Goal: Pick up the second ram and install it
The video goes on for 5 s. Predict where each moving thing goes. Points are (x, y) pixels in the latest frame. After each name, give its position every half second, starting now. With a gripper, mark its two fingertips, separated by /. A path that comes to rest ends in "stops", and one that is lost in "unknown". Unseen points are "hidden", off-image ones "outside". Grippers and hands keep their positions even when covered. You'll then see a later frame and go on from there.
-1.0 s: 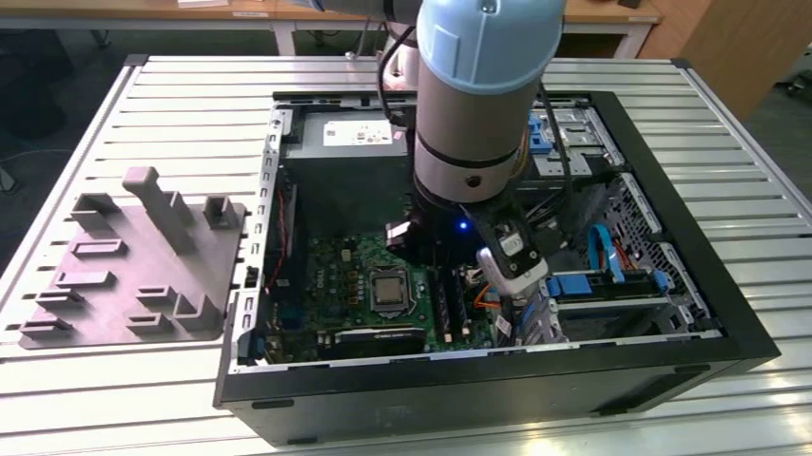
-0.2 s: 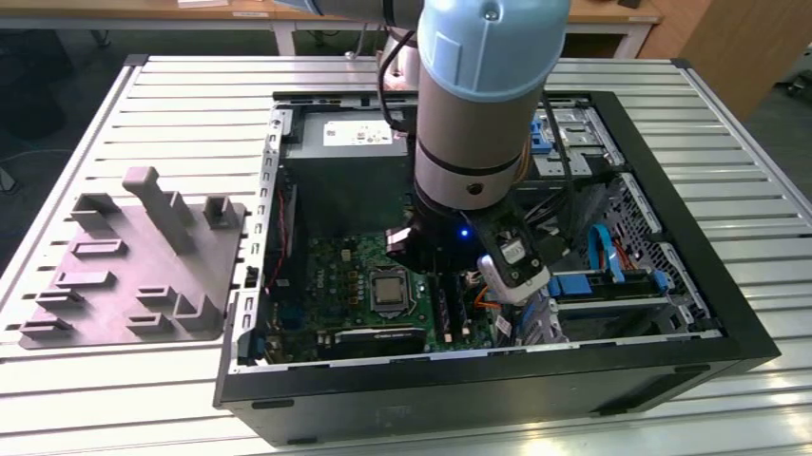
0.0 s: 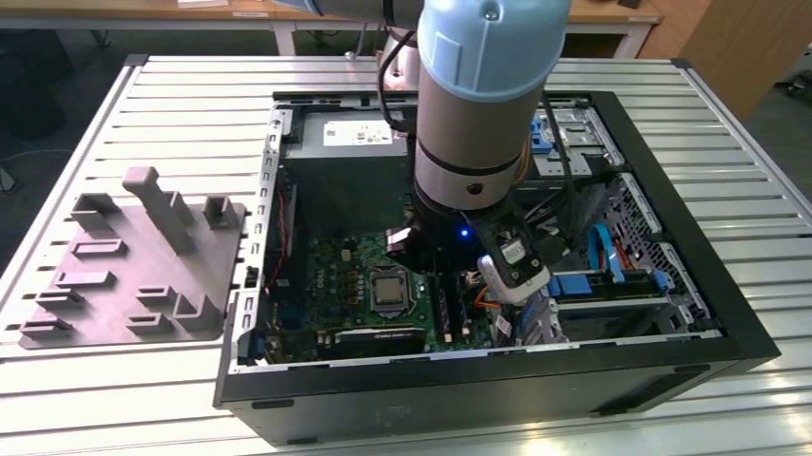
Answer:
gripper: (446, 287)/(445, 287) (446, 288)/(446, 288) (447, 294)/(446, 294) (448, 303)/(448, 303) (448, 305)/(447, 305) stops

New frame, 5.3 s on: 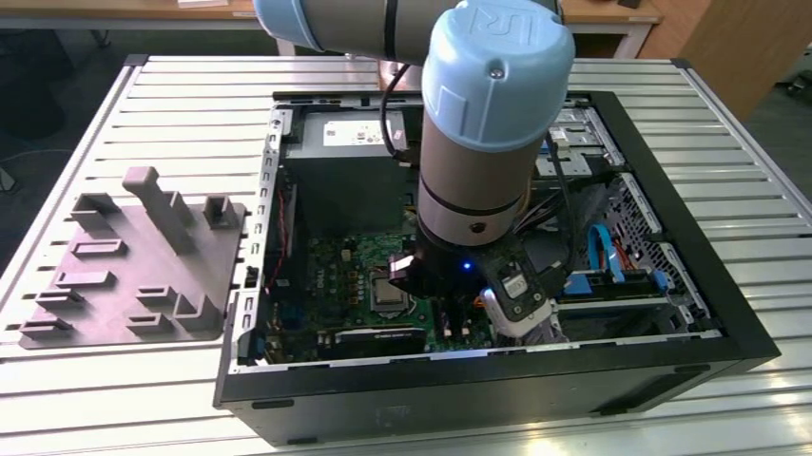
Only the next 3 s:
gripper: (447, 310)/(447, 310) (447, 310)/(447, 310) (449, 305)/(448, 305) (450, 299)/(450, 299) (452, 295)/(451, 295) (450, 288)/(450, 288) (448, 274)/(448, 274)

